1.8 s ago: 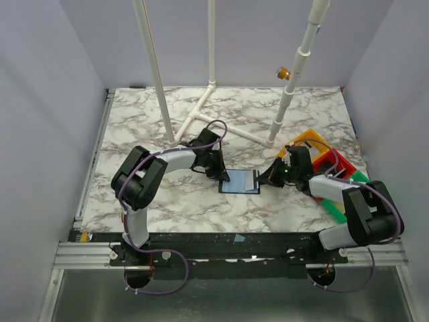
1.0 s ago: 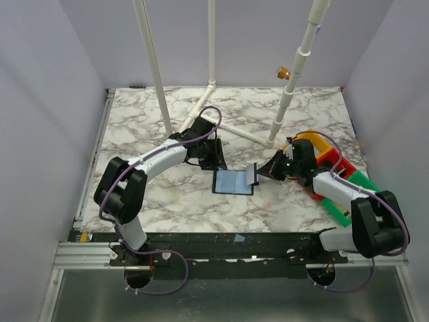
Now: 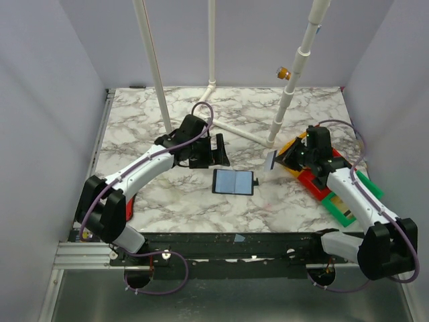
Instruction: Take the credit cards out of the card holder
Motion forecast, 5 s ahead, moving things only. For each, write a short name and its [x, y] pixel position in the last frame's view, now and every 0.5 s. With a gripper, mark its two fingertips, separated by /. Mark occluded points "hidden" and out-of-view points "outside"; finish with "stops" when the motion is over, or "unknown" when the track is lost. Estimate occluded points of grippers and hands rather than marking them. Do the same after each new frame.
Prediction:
silver credit card: [270, 160] [299, 156] [300, 157] [300, 157] [300, 157] hidden hidden [300, 157] stops
robot's left gripper: [209, 166]/[229, 164] [208, 171]/[228, 168] [208, 172]/[227, 169] [208, 172]/[227, 170] [207, 173]/[227, 170] [207, 175]/[227, 172] [209, 182]/[217, 180] [209, 182]/[209, 182] [210, 181]/[210, 181] [212, 180]/[212, 180] [216, 177]/[216, 177]
robot's right gripper: [276, 159]/[276, 159] [303, 149]/[303, 149] [310, 151]/[310, 151] [309, 152]/[312, 153] [300, 144]/[315, 152] [276, 158]/[291, 164] [248, 176]/[254, 177] [248, 181]/[252, 182] stops

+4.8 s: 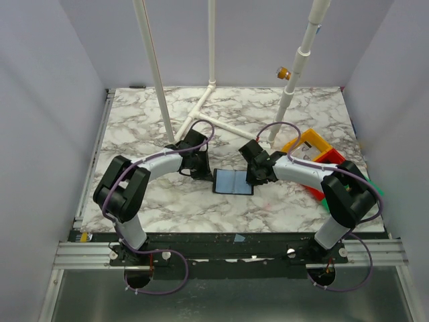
black card holder with blue lining: [233, 182] [237, 181] [240, 181] [242, 181] stops
robot's left gripper: [213, 179]/[213, 179] [219, 176]/[219, 176] [230, 172]/[230, 172] [237, 174]/[237, 174] [239, 178]/[239, 178] [240, 180]/[240, 180] [240, 179]/[240, 179] [227, 168]/[227, 168] [216, 162]/[216, 162] [196, 145]/[206, 145] [176, 143]/[200, 142]
robot's right gripper: [250, 182]/[251, 182] [249, 182]/[251, 182] [249, 182]/[250, 183] [249, 182]/[251, 182] [253, 175]/[255, 175] [257, 177]/[260, 178] [252, 178]/[256, 179] [245, 179]/[249, 180] [242, 178]/[246, 178] [235, 142]/[252, 146] [240, 133]/[260, 138]

